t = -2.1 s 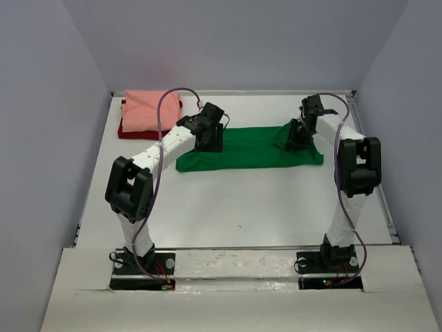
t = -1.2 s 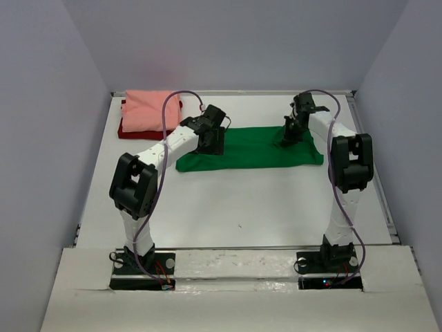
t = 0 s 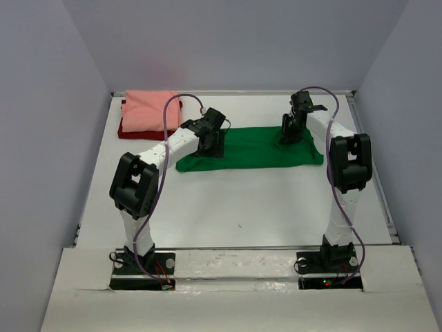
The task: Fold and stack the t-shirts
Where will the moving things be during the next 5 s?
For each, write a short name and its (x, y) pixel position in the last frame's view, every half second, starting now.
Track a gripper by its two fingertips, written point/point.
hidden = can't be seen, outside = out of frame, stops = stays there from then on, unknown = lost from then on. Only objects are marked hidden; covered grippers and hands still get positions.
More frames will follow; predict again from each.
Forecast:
robot's left gripper: (201, 156)/(218, 157) (200, 157)/(218, 159) (202, 159)/(219, 160) (206, 162)/(223, 164) (206, 162)/(223, 164) (206, 164)/(222, 166) (204, 165)/(221, 167) stops
robot's right gripper: (280, 142)/(285, 143) (288, 147)/(293, 148) (288, 148)/(288, 148) (286, 140)/(286, 140) (279, 126)/(279, 126) (270, 131)/(282, 132) (271, 118)/(286, 118) (282, 133)/(282, 133) (283, 128)/(283, 128) (283, 132)/(283, 132) (275, 129)/(275, 129)

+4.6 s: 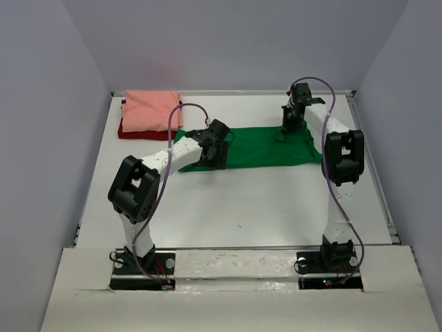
robot's left gripper: (203, 166)/(220, 168) (203, 167)/(220, 170) (203, 168)/(220, 170) (204, 168)/(221, 171) (204, 169)/(220, 172) (204, 170)/(221, 172) (206, 170)/(223, 173) (205, 170)/(222, 173) (214, 140)/(214, 140) (195, 142)/(195, 142) (199, 128)/(199, 128)
robot's right gripper: (283, 132)/(283, 132) (275, 129)/(275, 129) (270, 121)/(270, 121) (278, 135)/(288, 135) (280, 140)/(284, 140) (281, 134)/(281, 134) (275, 124)/(275, 124) (265, 129)/(275, 128) (285, 121)/(285, 121) (289, 149)/(289, 149) (291, 151)/(291, 151)

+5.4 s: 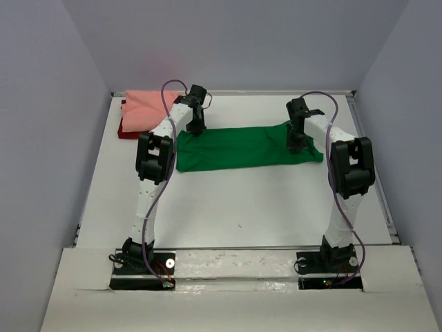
green t-shirt: (249, 147) (247, 149) (247, 152) (249, 157) (264, 166) (275, 170) stops
robot's left gripper: (198, 135)/(198, 135) (198, 138)/(198, 138) (198, 150)/(198, 150) (213, 173)/(213, 173) (240, 196)/(240, 196) (264, 206)/(264, 206) (259, 198)/(259, 198) (250, 188)/(250, 188) (258, 165)/(258, 165) (252, 163)/(252, 163) (250, 163)/(250, 163)
robot's right gripper: (294, 152)/(294, 152) (293, 156)/(293, 156) (293, 152)/(293, 152) (291, 140)/(291, 140) (288, 131)/(288, 131) (291, 128)/(291, 128) (291, 127)/(292, 127) (297, 117)/(300, 117) (286, 132)/(286, 132) (280, 134)/(280, 134) (276, 136)/(276, 136)

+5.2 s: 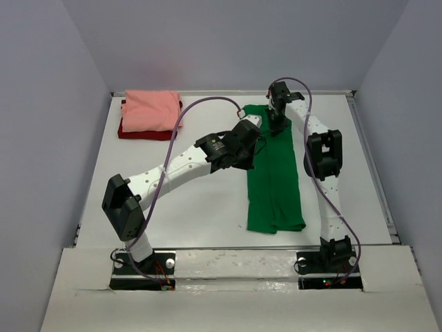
green t-shirt: (273, 169) (270, 168) (269, 168) (269, 168) (269, 168) (268, 168) (265, 167) stops
robot's left gripper: (250, 163)/(250, 163) (251, 164)/(251, 164) (248, 168)/(248, 168) (241, 171)/(241, 171) (239, 172)/(239, 172) (236, 170)/(236, 170) (233, 169)/(233, 169) (229, 172)/(229, 172) (224, 173)/(230, 174) (221, 185)/(228, 186) (221, 188)/(228, 189)
robot's right gripper: (272, 135)/(272, 135) (265, 134)/(265, 134) (278, 132)/(278, 132) (291, 179)/(291, 179) (276, 211)/(276, 211) (271, 214)/(271, 214) (265, 212)/(265, 212) (264, 210)/(264, 210) (277, 206)/(285, 206) (285, 214)/(295, 214) (282, 216)/(291, 216)

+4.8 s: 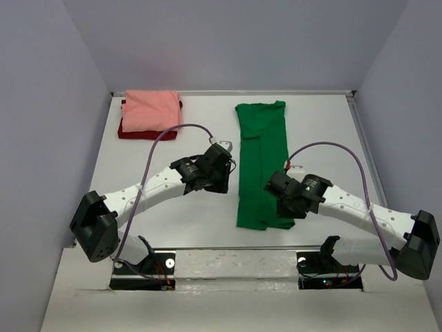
robot's left gripper: (221, 187)/(227, 189) (217, 201)/(223, 202) (224, 207)/(233, 208) (228, 213)/(237, 213) (228, 216)/(237, 216) (230, 218)/(238, 218) (229, 199)/(238, 199) (239, 177)/(239, 177) (211, 156)/(211, 156) (185, 142)/(185, 142) (187, 143)/(187, 143)
robot's right gripper: (282, 214)/(291, 215) (279, 223)/(288, 224) (280, 225)/(298, 227) (278, 221)/(295, 225) (282, 222)/(299, 225) (279, 221)/(292, 224) (272, 192)/(286, 195) (271, 150)/(271, 150) (277, 135)/(277, 135) (274, 144)/(274, 144) (262, 146)/(262, 146)

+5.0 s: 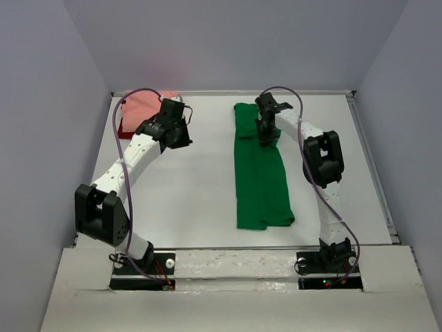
green t-shirt: (260, 166) (254, 163) (249, 160) stops
robot's left gripper: (187, 143)/(187, 143) (186, 148)/(186, 148) (187, 151)/(188, 151) (224, 172)/(224, 172) (236, 194)/(237, 194) (229, 201)/(234, 202) (227, 214)/(234, 215) (230, 216)/(237, 217) (233, 216)/(239, 217) (235, 217)/(235, 217) (230, 217)/(230, 217)
robot's right gripper: (262, 146)/(262, 146) (249, 141)/(249, 141) (252, 137)/(252, 137) (259, 119)/(259, 119) (268, 153)/(279, 152) (278, 180)/(289, 181) (277, 205)/(288, 208) (274, 209)/(286, 212) (276, 203)/(288, 206) (276, 203)/(288, 206) (274, 208)/(286, 211)

